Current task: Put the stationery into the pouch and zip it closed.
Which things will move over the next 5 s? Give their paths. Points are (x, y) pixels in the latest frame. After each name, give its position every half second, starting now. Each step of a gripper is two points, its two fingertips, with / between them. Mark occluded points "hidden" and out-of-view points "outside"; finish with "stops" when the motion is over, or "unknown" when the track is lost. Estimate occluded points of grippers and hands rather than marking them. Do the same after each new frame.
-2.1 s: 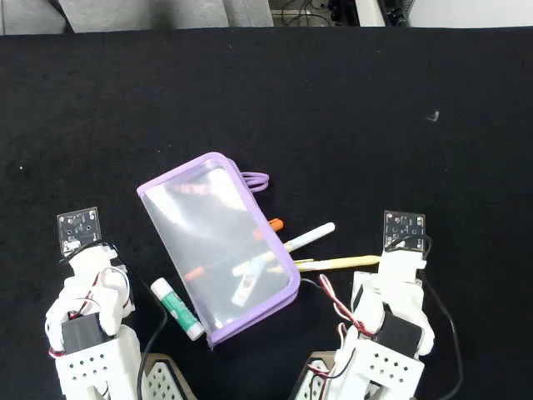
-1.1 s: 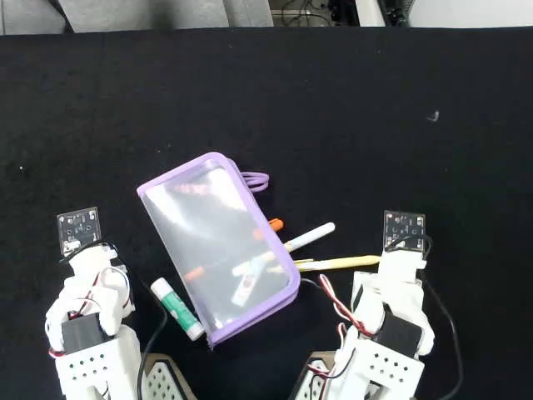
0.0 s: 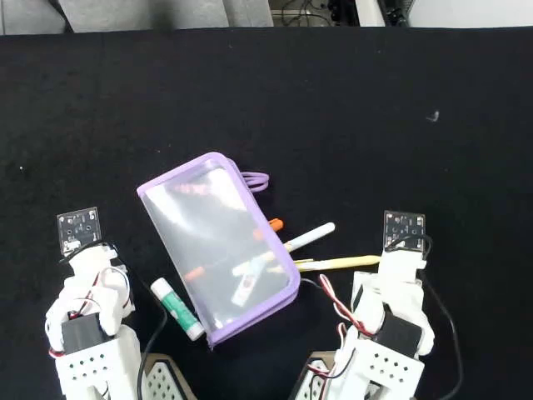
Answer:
right gripper: (386, 278)/(393, 279) (386, 278)/(393, 279) (386, 278)/(393, 279) (386, 278)/(393, 279) (386, 278)/(393, 279) (386, 278)/(393, 279) (386, 278)/(393, 279) (384, 278)/(391, 279) (379, 275)/(386, 275) (368, 264)/(375, 263) (338, 229)/(347, 225)

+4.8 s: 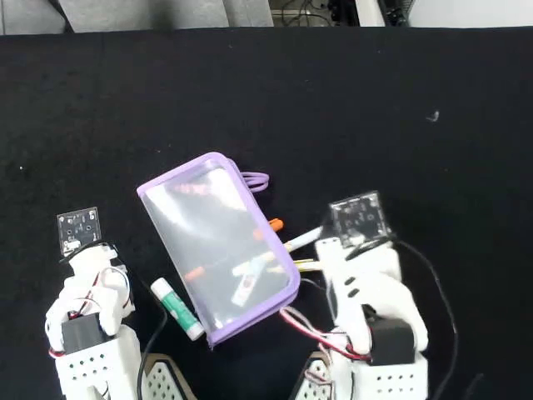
translucent purple zipper pouch: (218, 248) (218, 248) (218, 248) (215, 250) (207, 247) (208, 219) (216, 185) (214, 187) (212, 186) (208, 187) (209, 193)
green and white glue stick: (177, 309) (177, 309) (177, 309) (174, 311) (166, 313) stops
right gripper: (352, 252)/(360, 250) (316, 194)/(328, 188) (279, 183)/(301, 169) (258, 191)/(277, 172) (253, 184)/(260, 176) (250, 152)/(256, 146) (254, 110)/(259, 105) (274, 72)/(280, 67) (285, 46)/(291, 41) (293, 31)/(300, 27) (322, 33)/(330, 29)

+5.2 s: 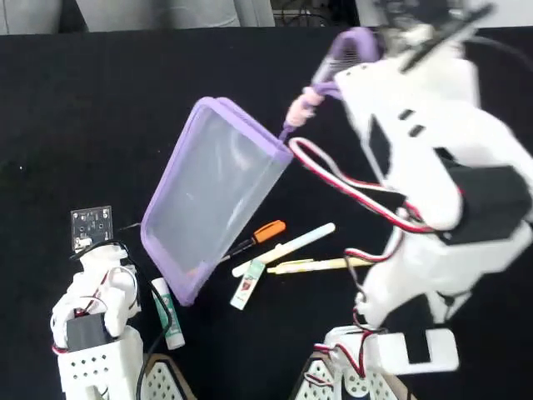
translucent purple zipper pouch: (213, 198) (254, 215) (262, 218) (262, 218) (262, 218) (262, 218) (263, 219) (273, 201) (284, 175) (297, 158) (321, 154)
right gripper: (347, 43)/(355, 39) (408, 134)/(415, 130) (428, 186)/(435, 181) (416, 206)/(426, 194) (388, 208)/(402, 188) (378, 208)/(391, 190) (377, 196)/(384, 187) (388, 153)/(394, 147) (384, 97)/(390, 91) (387, 71)/(393, 65) (412, 82)/(418, 76)

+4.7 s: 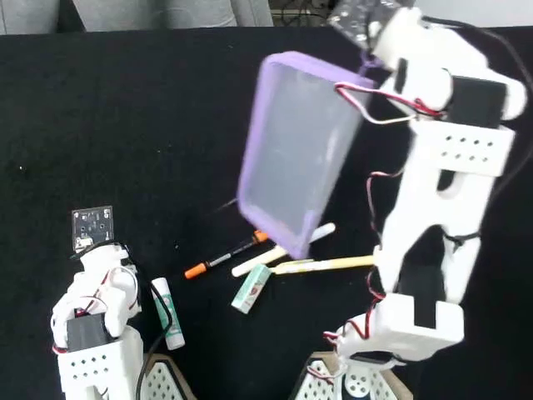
translucent purple zipper pouch: (303, 152) (333, 155) (348, 170) (342, 172) (296, 132) (256, 99) (241, 89) (263, 98) (276, 119) (288, 140) (264, 163)
right gripper: (390, 63)/(396, 57) (427, 94)/(432, 89) (432, 143)/(438, 137) (398, 143)/(403, 137) (337, 75)/(343, 69) (291, 36)/(297, 31) (274, 36)/(280, 32) (312, 67)/(319, 62) (325, 126)/(331, 121) (337, 185)/(343, 180) (299, 224)/(304, 218)

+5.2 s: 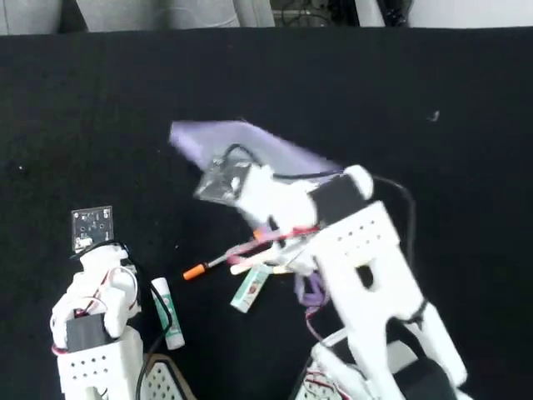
translucent purple zipper pouch: (252, 173) (233, 196) (227, 179) (231, 165) (233, 161) (233, 156) (232, 150) (235, 157) (236, 158) (236, 150) (241, 146)
left gripper: (107, 273)/(113, 273) (107, 273)/(113, 273) (107, 273)/(113, 273) (116, 258)/(122, 259) (161, 225)/(167, 226) (166, 209)/(184, 212) (158, 198)/(192, 204) (153, 194)/(191, 200) (169, 196)/(206, 205) (166, 185)/(201, 196) (171, 182)/(202, 195)
right gripper: (281, 241)/(286, 234) (235, 258)/(238, 252) (222, 233)/(226, 227) (226, 215)/(231, 209) (230, 208)/(235, 201) stops

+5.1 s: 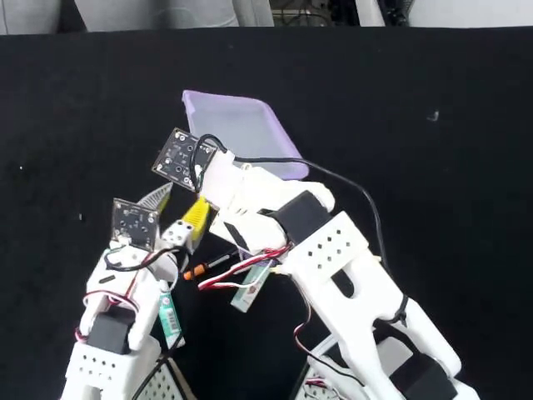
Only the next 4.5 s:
translucent purple zipper pouch: (242, 145) (239, 143) (227, 147) (212, 145) (210, 144) (222, 146) (230, 148) (228, 147) (221, 145) (217, 144)
left gripper: (172, 182)/(203, 196) (188, 189)/(196, 192) (172, 180)/(177, 183) (154, 177)/(160, 180) (152, 177)/(157, 180) (152, 178)/(184, 181) (162, 181)/(211, 189) (179, 189)/(228, 202) (181, 193)/(230, 206) (170, 188)/(220, 198)
right gripper: (233, 207)/(238, 200) (234, 208)/(239, 202) (252, 199)/(257, 193) (292, 179)/(297, 173) (314, 173)/(320, 167) (320, 172)/(325, 166) (321, 171)/(326, 165) (315, 167)/(321, 161) (301, 164)/(307, 158) (294, 169)/(300, 163)

